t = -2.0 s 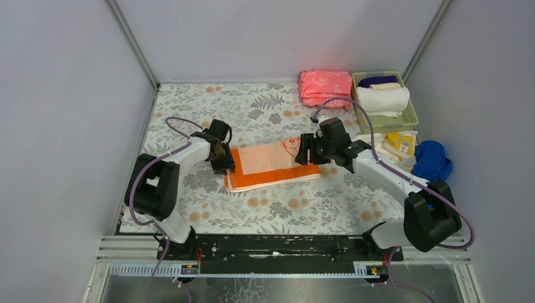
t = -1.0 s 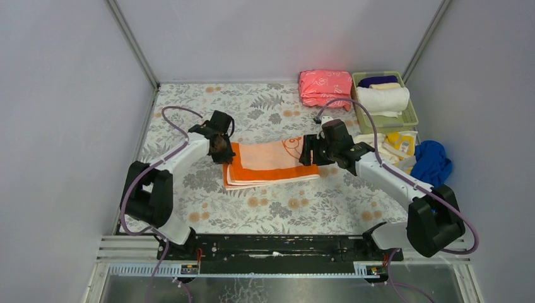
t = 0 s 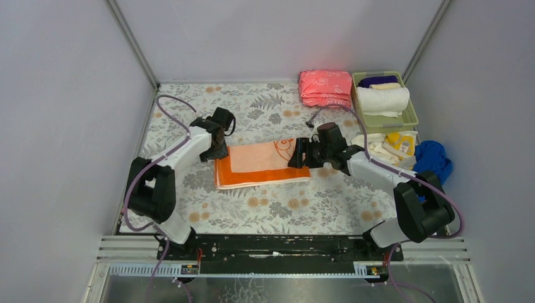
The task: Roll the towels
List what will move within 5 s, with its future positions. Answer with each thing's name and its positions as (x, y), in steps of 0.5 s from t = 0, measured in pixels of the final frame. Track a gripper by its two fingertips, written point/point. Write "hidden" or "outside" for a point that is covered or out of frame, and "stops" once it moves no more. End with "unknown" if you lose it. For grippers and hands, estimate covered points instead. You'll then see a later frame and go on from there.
orange and peach towel: (262, 164) (258, 164) (253, 165) (252, 165) (251, 165) (259, 170) (262, 170) (261, 165) (263, 162) stops
robot's left gripper: (206, 160)/(218, 157) (218, 173)/(225, 169) (207, 168)/(218, 160) (210, 160)/(219, 152) (209, 158)/(220, 150) (234, 139)/(252, 138) (227, 136)/(246, 132) (225, 148)/(239, 146) (245, 133)/(265, 135) (231, 137)/(254, 134) (243, 179)/(258, 174)
robot's right gripper: (289, 164)/(301, 163) (286, 167)/(298, 167) (288, 161)/(298, 162) (272, 138)/(281, 141) (283, 147)/(290, 151) (282, 181)/(292, 182) (290, 168)/(303, 164) (293, 182)/(300, 180) (277, 199)/(284, 196) (278, 188)/(289, 183) (269, 191)/(277, 186)

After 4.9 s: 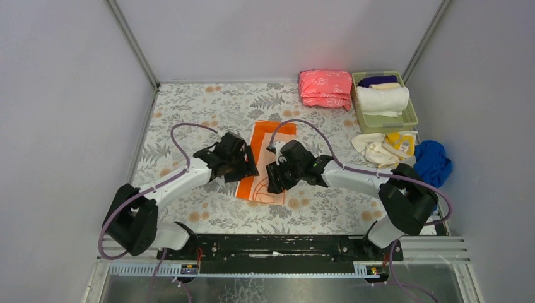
robot's left gripper: (241, 178)/(257, 173) (243, 181)/(254, 177) (228, 171)/(243, 163) (215, 187)/(229, 176) (216, 195)/(231, 182) (223, 197)/(238, 183) (222, 192)/(230, 184) (224, 185)/(226, 183) (209, 183)/(222, 170) (212, 199)/(224, 185) (220, 200)/(232, 187)
robot's right gripper: (269, 191)/(277, 185) (270, 199)/(279, 194) (254, 200)/(263, 189) (260, 205)/(265, 194) (262, 197)/(262, 197) (255, 200)/(255, 200) stops

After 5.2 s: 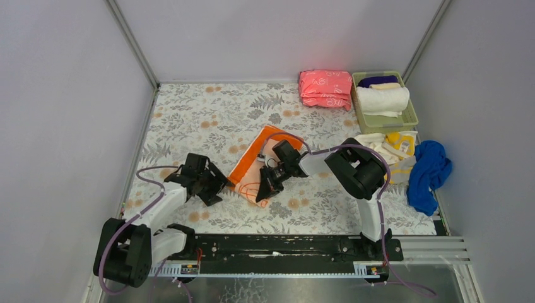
robot's left gripper: (222, 198)/(233, 185) (225, 193)/(235, 180) (227, 191)/(237, 178) (228, 190)/(238, 177) stops
robot's right gripper: (257, 201)/(257, 201) (256, 195)/(261, 194) (252, 198)/(261, 189) (258, 193)/(259, 191) (262, 189)/(264, 187) (258, 190)/(264, 180) (254, 197)/(259, 186) (259, 199)/(262, 190) stops

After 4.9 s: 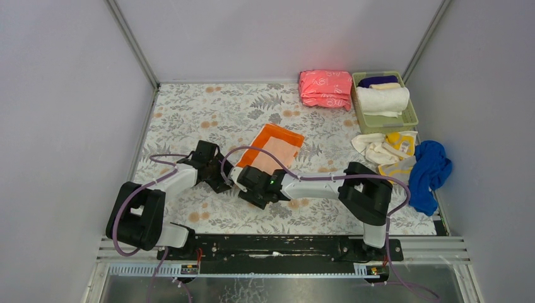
robot's left gripper: (230, 187)/(240, 175) (230, 186)/(240, 175) (219, 191)/(233, 176) (219, 192)/(234, 176) (230, 182)/(235, 177) (232, 178)/(235, 176) (232, 179)/(236, 176) (229, 181)/(237, 175) (221, 177)/(237, 162) (226, 185)/(242, 171) (234, 182)/(245, 172)
robot's right gripper: (258, 201)/(263, 192) (261, 195)/(262, 193) (254, 196)/(254, 196) (254, 197)/(254, 197) (255, 196)/(256, 196) (253, 196)/(261, 188) (253, 205)/(260, 191) (253, 200)/(253, 200) (257, 197)/(257, 197) (259, 195)/(259, 195) (261, 191)/(263, 192)

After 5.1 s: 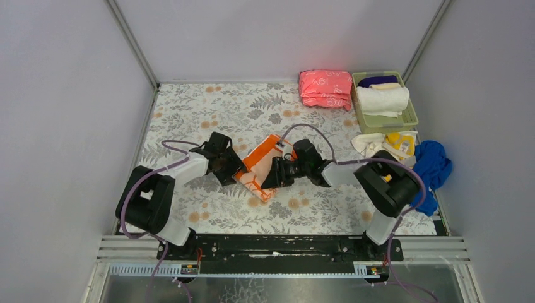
orange and peach towel: (269, 167) (270, 167) (270, 167) (270, 167) (263, 172) (260, 175) (262, 175) (264, 173) (264, 172) (261, 172) (254, 178)
robot's left gripper: (235, 181)/(246, 171) (236, 180)/(246, 171) (236, 180)/(247, 171) (233, 181)/(246, 169) (222, 182)/(238, 166) (226, 188)/(241, 175) (234, 183)/(245, 174) (235, 183)/(246, 173) (235, 182)/(247, 173) (231, 184)/(245, 171) (220, 183)/(236, 167)
robot's right gripper: (261, 187)/(267, 187) (252, 192)/(262, 181) (259, 196)/(266, 184) (263, 191)/(265, 188) (254, 196)/(256, 195) (256, 195)/(257, 195) (257, 194)/(264, 190) (253, 194)/(264, 181) (256, 201)/(264, 187) (257, 192)/(258, 190) (252, 195)/(253, 194)

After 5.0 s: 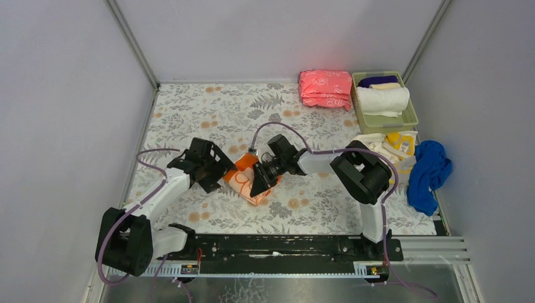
robot's left gripper: (220, 185)/(236, 168) (228, 184)/(235, 177) (231, 183)/(236, 178) (232, 182)/(237, 177) (233, 181)/(237, 176) (222, 183)/(237, 169) (223, 185)/(238, 172) (235, 179)/(242, 174) stops
robot's right gripper: (252, 196)/(253, 195) (252, 195)/(253, 195) (254, 195)/(263, 184) (247, 202)/(256, 183) (253, 199)/(256, 192) (253, 196)/(255, 194) (254, 198)/(256, 197) (255, 195)/(259, 195) (253, 193)/(266, 180) (251, 204)/(261, 186) (256, 198)/(260, 193)

